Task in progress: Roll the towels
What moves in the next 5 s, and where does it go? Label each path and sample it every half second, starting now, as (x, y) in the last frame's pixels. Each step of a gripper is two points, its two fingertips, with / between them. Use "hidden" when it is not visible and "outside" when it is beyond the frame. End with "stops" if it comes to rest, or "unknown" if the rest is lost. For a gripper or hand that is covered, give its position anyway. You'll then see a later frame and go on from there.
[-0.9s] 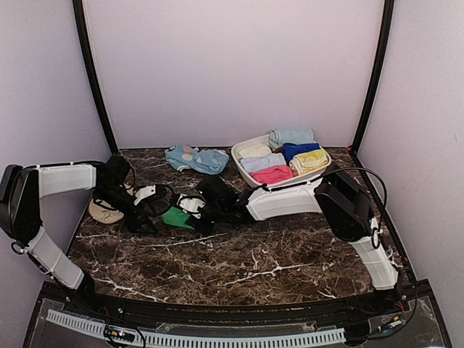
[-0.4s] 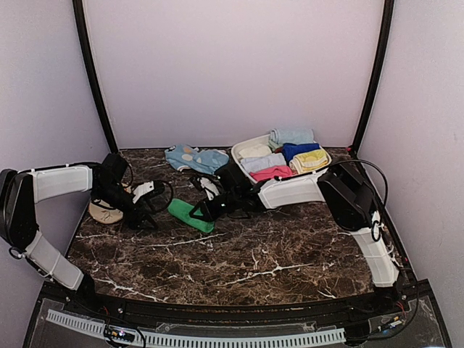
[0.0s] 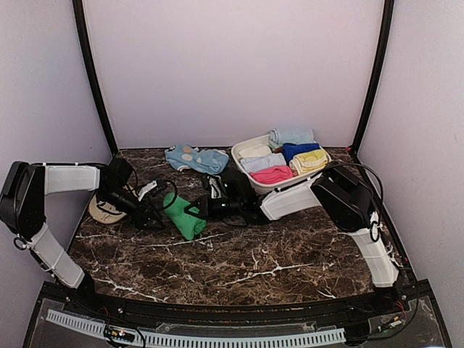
green towel: (184, 216) (179, 200) (172, 188) (162, 183) (155, 173) (155, 176) (162, 182) (207, 146) (247, 129) (255, 142) (256, 147)
robot's left gripper: (162, 218)/(165, 228) (167, 199)/(171, 202) (162, 189)/(166, 188) (164, 183)/(164, 178) (161, 175)/(160, 173) (162, 174)/(159, 173) (164, 176)/(159, 174) (149, 161)/(153, 170) (130, 156)/(145, 166) stops
robot's right gripper: (186, 211)/(189, 212) (178, 194)/(181, 195) (177, 186)/(180, 187) (161, 181)/(164, 182) (160, 181)/(164, 186) (158, 191)/(157, 197) (148, 195)/(147, 196) (191, 169)/(191, 171) (243, 127)/(246, 130) (246, 147)/(249, 150) (245, 142)/(250, 150)

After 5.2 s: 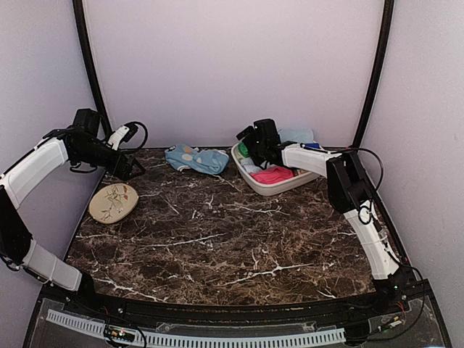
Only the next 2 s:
robot's left gripper: (128, 161)/(144, 171) (126, 165)/(143, 175) (124, 167)/(142, 178) (124, 181)/(144, 192) (121, 187)/(142, 194)
robot's right gripper: (241, 135)/(253, 154) (241, 124)/(255, 144) (252, 133)/(272, 149) (330, 160)/(357, 168) (367, 175)/(391, 187)

